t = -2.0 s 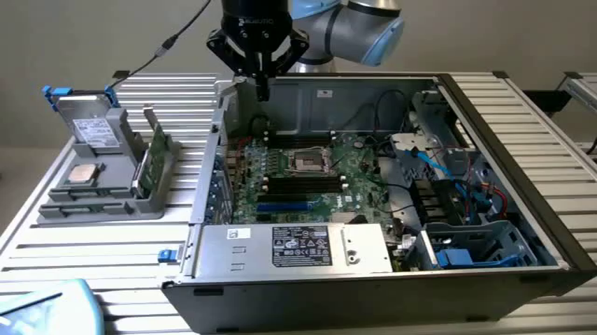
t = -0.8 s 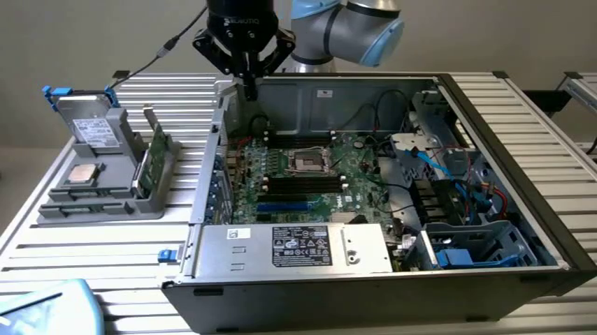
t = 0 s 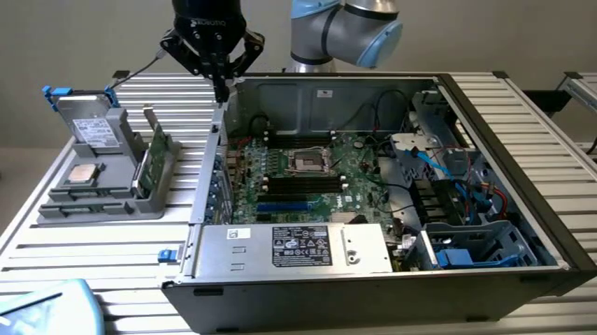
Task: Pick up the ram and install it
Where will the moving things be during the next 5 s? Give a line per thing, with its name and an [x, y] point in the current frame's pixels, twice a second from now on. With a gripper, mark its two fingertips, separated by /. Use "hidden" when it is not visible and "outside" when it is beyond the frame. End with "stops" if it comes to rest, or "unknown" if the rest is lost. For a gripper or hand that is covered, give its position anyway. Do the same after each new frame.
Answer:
gripper: [224, 97]/[224, 97] [208, 99]/[208, 99] [190, 101]/[190, 101] [175, 103]/[175, 103] [161, 105]/[161, 105] [149, 107]/[149, 107] [140, 110]/[139, 110] [132, 111]/[131, 111] [124, 113]/[124, 113] [117, 115]/[116, 115] [110, 118]/[109, 118]

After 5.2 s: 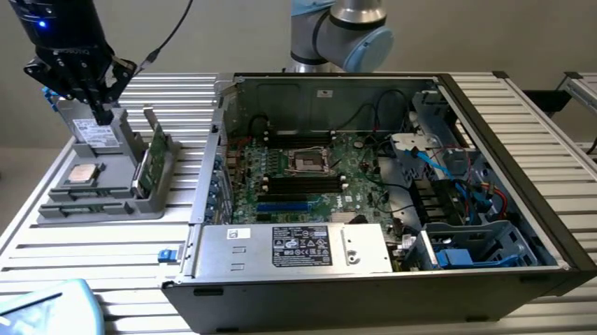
gripper: [107, 120]/[107, 120] [99, 123]/[99, 123] [90, 124]/[89, 124] [85, 127]/[84, 127] [80, 128]/[80, 128] [77, 130]/[76, 130] [73, 132]/[73, 132] [62, 133]/[62, 133] stops

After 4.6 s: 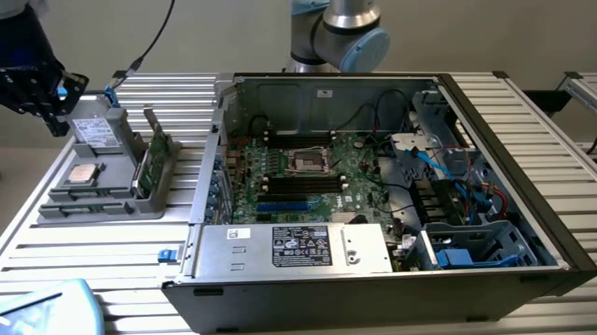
gripper: [62, 131]/[61, 131] [60, 133]/[60, 133] [57, 136]/[57, 136] [54, 141]/[54, 141] [54, 143]/[54, 143] [59, 145]/[59, 145] stops

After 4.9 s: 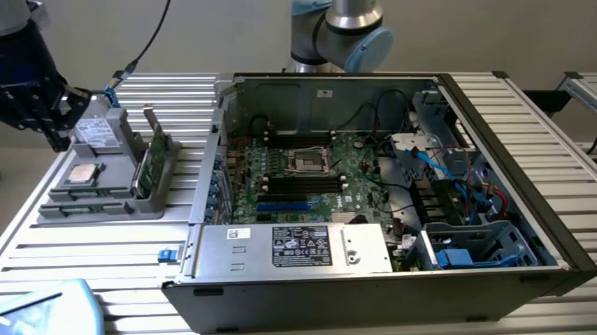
gripper: [63, 145]/[63, 145] [63, 147]/[62, 147] [63, 148]/[62, 148] [63, 150]/[63, 150] [65, 150]/[64, 151] [66, 151]/[65, 151] [66, 152]/[66, 153] [66, 154]/[66, 154] [67, 156]/[66, 156] stops

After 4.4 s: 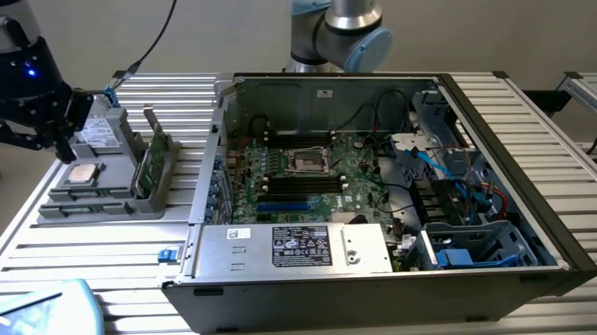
gripper: [67, 158]/[67, 158] [68, 160]/[67, 160] [69, 161]/[68, 162] [70, 163]/[69, 164] [71, 165]/[71, 166] [73, 167]/[72, 167] [74, 168]/[74, 169] [72, 169]/[71, 169] [69, 169]/[69, 170] stops

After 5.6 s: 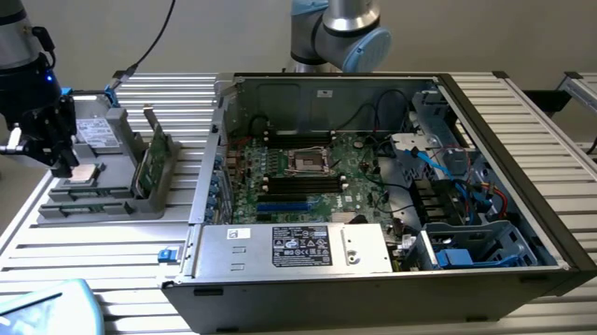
gripper: [69, 166]/[64, 173] [71, 167]/[65, 176] [74, 171]/[68, 180] [76, 174]/[70, 184] [78, 178]/[72, 188] [80, 182]/[75, 191] [83, 185]/[78, 195] [85, 189]/[80, 198] [86, 192]/[82, 202] [87, 195]/[84, 205] [89, 199]/[86, 208]

